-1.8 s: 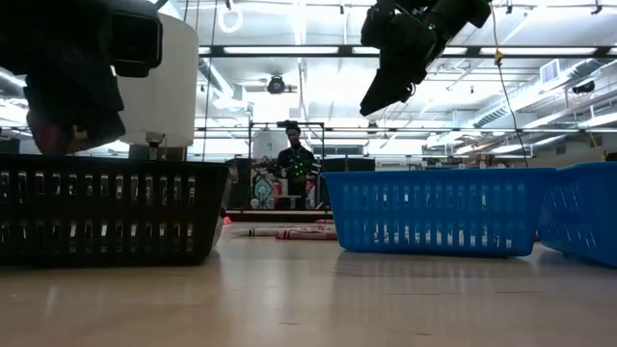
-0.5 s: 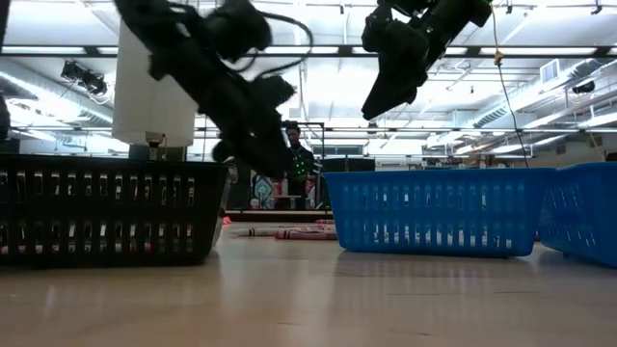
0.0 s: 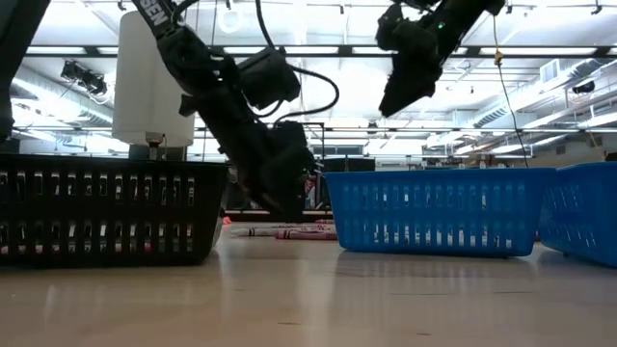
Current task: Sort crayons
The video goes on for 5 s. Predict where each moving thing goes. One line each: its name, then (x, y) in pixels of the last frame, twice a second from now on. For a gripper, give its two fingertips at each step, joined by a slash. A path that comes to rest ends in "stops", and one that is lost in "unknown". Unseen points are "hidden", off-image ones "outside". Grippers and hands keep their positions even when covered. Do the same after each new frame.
pink crayon: (299, 227) (299, 227) (296, 206) (282, 128) (248, 87) (201, 70) (162, 85) (144, 128) (147, 197) (141, 234) (141, 236)
robot's left gripper: (291, 221)/(302, 222) (292, 235)/(297, 236) (297, 206)/(298, 206) (294, 120)/(295, 118) (254, 87)/(254, 85) (206, 70)/(207, 67) (178, 73)/(178, 70) (138, 123)/(138, 121) (153, 190)/(152, 189) (156, 201)/(154, 193) (188, 130)/(187, 95)
robot's right gripper: (382, 110)/(385, 115) (387, 86)/(390, 92) (386, 85)/(389, 91) (382, 89)/(385, 94) (371, 78)/(375, 83) (367, 70)/(370, 77) (366, 60)/(367, 68) (365, 56)/(366, 65) (364, 56)/(366, 65) (362, 54)/(364, 62) (354, 42)/(356, 51)

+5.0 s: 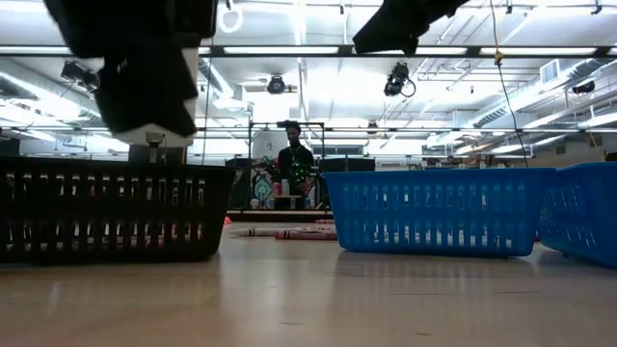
robot's left gripper: (188, 130)/(187, 95) (192, 70)/(191, 41) (185, 72)/(186, 45) (186, 100)/(196, 83) (180, 134)/(186, 128) (207, 153)/(213, 143) (254, 164)/(259, 154) (288, 167)/(296, 157) (289, 190)/(295, 185) (280, 211)/(285, 210) (274, 223)/(278, 224)
robot's right gripper: (354, 42)/(356, 51) (342, 84)/(345, 89) (347, 131)/(348, 136) (337, 141)/(340, 146) (336, 135)/(339, 141) (340, 138)/(342, 144) (366, 136)/(367, 142) (381, 111)/(382, 118) (370, 122)/(371, 128) (362, 114)/(364, 121) (355, 108)/(358, 116)

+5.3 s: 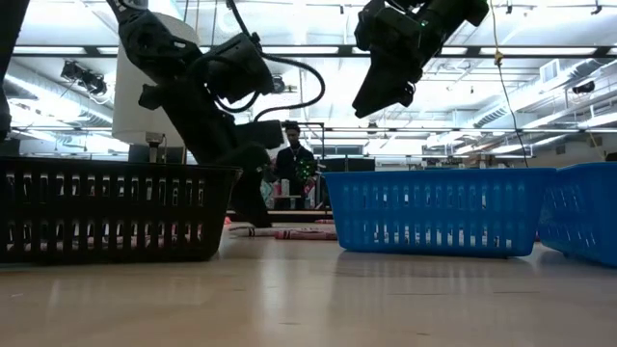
pink crayon: (141, 236) (141, 236) (141, 236) (141, 236) (141, 236) (141, 237) (141, 239) (141, 240) (141, 241) (136, 244) (131, 248)
light pink crayon: (270, 229) (267, 228) (272, 207) (265, 127) (225, 93) (155, 126) (114, 214) (116, 236) (116, 236) (112, 240) (108, 245)
robot's left gripper: (265, 229)/(269, 230) (256, 240)/(257, 241) (266, 215)/(267, 215) (264, 126)/(265, 126) (243, 84)/(244, 83) (140, 131)/(140, 126) (152, 134)/(156, 108) (190, 152)/(197, 136) (170, 181)/(172, 176) (171, 195)/(168, 190) (164, 188)/(158, 179)
robot's right gripper: (355, 107)/(357, 116) (355, 106)/(357, 114) (357, 109)/(359, 116) (359, 113)/(360, 119) (351, 101)/(350, 109) (349, 97)/(348, 106) (345, 93)/(343, 101) stops

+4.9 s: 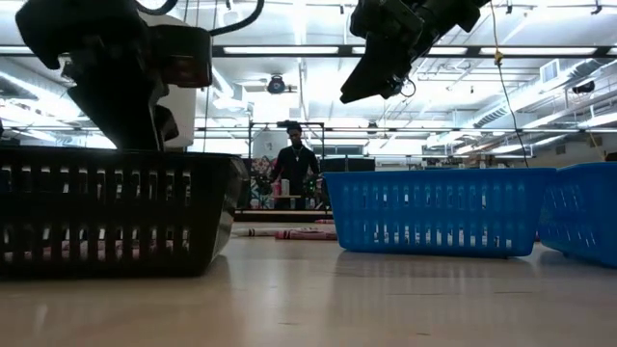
white crayon: hidden hidden hidden hidden hidden hidden hidden (201, 107) (214, 48) (188, 48) (147, 80)
robot's left gripper: (163, 187)/(157, 179) (175, 186)/(167, 180) (186, 218)/(177, 219) (185, 228)/(174, 229) (176, 243)/(174, 243) (176, 228)/(176, 228) (198, 154)/(198, 154) (211, 106)/(211, 105) (225, 44)/(225, 43) (210, 54)/(210, 52) (126, 74)/(125, 72)

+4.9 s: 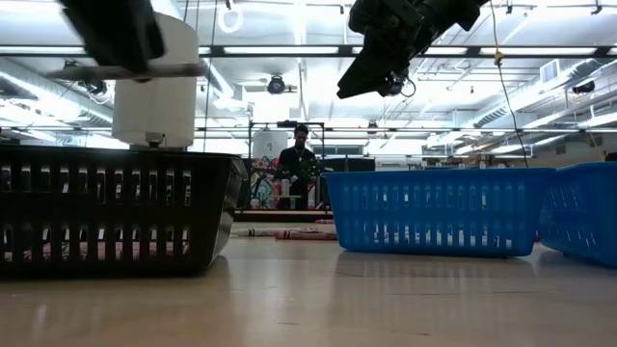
white crayon: (125, 72) (235, 112) (344, 143) (400, 156) (416, 174) (416, 219) (416, 237) stops
pink crayon: (312, 230) (312, 230) (312, 230) (312, 230) (312, 230) (312, 230) (312, 230) (312, 230) (312, 230) (306, 230) (270, 172)
robot's left gripper: (141, 75)/(141, 74) (230, 109)/(229, 108) (357, 140)/(357, 140) (419, 158)/(419, 157) (409, 160)/(410, 156) (315, 164)/(312, 162) (300, 199)/(299, 199) (319, 212)/(320, 212) (314, 231)/(316, 232) (308, 233)/(308, 233) (306, 158)/(306, 158)
robot's right gripper: (340, 86)/(339, 95) (347, 101)/(349, 108) (413, 135)/(416, 139) (442, 127)/(445, 133) (441, 120)/(445, 125) (413, 111)/(417, 116) (405, 110)/(409, 115) stops

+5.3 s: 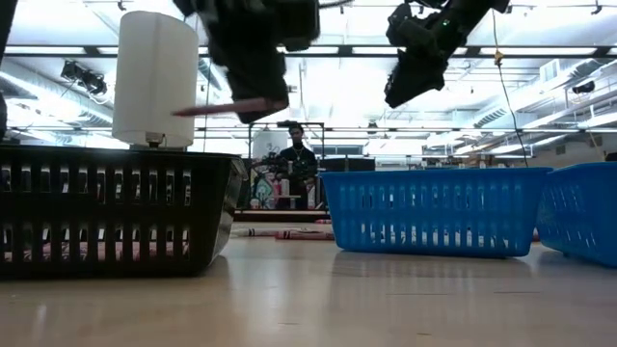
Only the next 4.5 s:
pink crayon: (229, 108) (194, 151) (159, 193) (135, 223) (120, 245) stops
gray crayon: hidden hidden hidden hidden hidden hidden (457, 118) (566, 127) hidden hidden
robot's left gripper: (280, 103)/(280, 101) (230, 132)/(229, 130) (160, 193)/(153, 176) (177, 178)/(171, 148) (144, 172)/(137, 148) (162, 132)/(160, 117) (141, 154)/(132, 148) (183, 91)/(172, 81) (216, 36)/(203, 19) (235, 111)/(233, 98)
robot's right gripper: (387, 102)/(391, 106) (382, 100)/(386, 104) (411, 169)/(412, 171) (432, 218)/(431, 219) (429, 228)/(428, 227) (415, 212)/(415, 212) (419, 131)/(420, 135) (562, 120)/(561, 126) outside (535, 127)/(532, 143)

